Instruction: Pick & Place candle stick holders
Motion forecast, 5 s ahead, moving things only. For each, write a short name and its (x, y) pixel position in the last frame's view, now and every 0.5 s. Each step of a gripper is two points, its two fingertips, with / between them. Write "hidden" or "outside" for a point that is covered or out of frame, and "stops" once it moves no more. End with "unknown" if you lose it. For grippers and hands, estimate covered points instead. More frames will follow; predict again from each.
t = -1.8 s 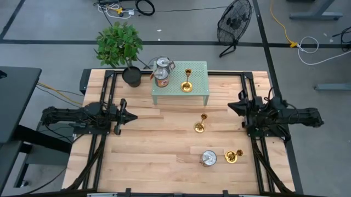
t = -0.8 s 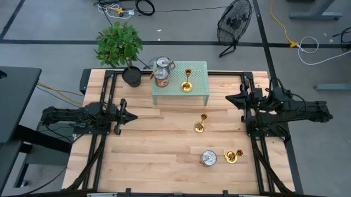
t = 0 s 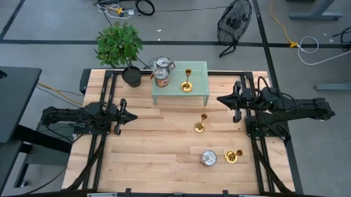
robot's right gripper: (217, 98)/(217, 98) (213, 100)/(213, 100) (214, 96)/(214, 96) (207, 98)/(207, 98) (202, 101)/(202, 101) (201, 99)/(201, 99) (202, 94)/(202, 94) (204, 89)/(205, 88) (206, 85)/(206, 83) (205, 86)/(207, 81) (203, 86)/(206, 78)

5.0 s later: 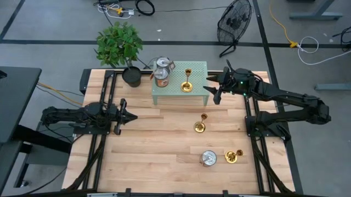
robot's right gripper: (203, 86)/(206, 79) (196, 89)/(200, 79) (190, 89)/(195, 78) (186, 87)/(191, 77) (184, 87)/(189, 77) (184, 87)/(188, 77) (184, 87)/(188, 77) (185, 85)/(190, 75) (187, 85)/(192, 75) (189, 88)/(193, 77) (190, 88)/(194, 77)

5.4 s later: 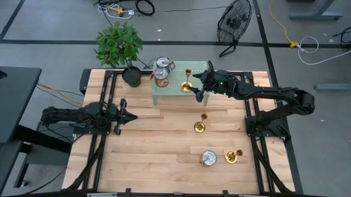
robot's right gripper: (187, 86)/(193, 76) (183, 83)/(190, 73) (181, 82)/(187, 73) (182, 81)/(186, 75) (183, 80)/(186, 76) (183, 79)/(185, 76) stops

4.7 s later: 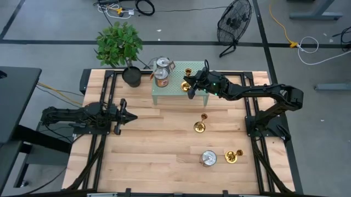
gold candlestick holder: (187, 81) (188, 78) (192, 72) (195, 66) (199, 60) (200, 59) (198, 60) stops
robot's right gripper: (184, 78)/(184, 77) (185, 75)/(186, 75) (192, 65)/(192, 65) (201, 54)/(201, 53) (197, 57)/(197, 57) (197, 56)/(198, 56) (195, 58)/(196, 58) stops

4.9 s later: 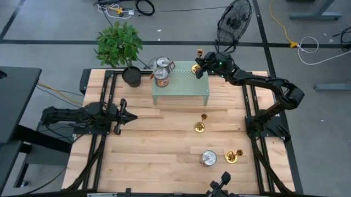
robot's right gripper: (195, 60)/(196, 59) (195, 60)/(196, 60) (196, 59)/(196, 59) (196, 59)/(197, 58) (196, 59)/(198, 58) (195, 60)/(199, 57) (193, 63)/(199, 58) (192, 67)/(199, 61) (191, 70)/(199, 63) (197, 73)/(205, 66) (203, 82)/(210, 73)

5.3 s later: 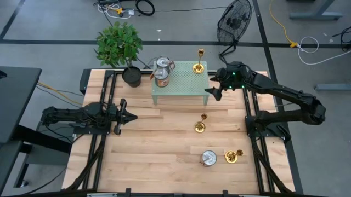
robot's right gripper: (204, 89)/(209, 80) (209, 92)/(212, 81) (209, 104)/(208, 92) (207, 119)/(204, 106) (211, 137)/(204, 123) (212, 149)/(202, 135) (210, 156)/(200, 143) (211, 162)/(201, 149) (212, 162)/(203, 149) (212, 163)/(202, 151) (213, 165)/(203, 152)

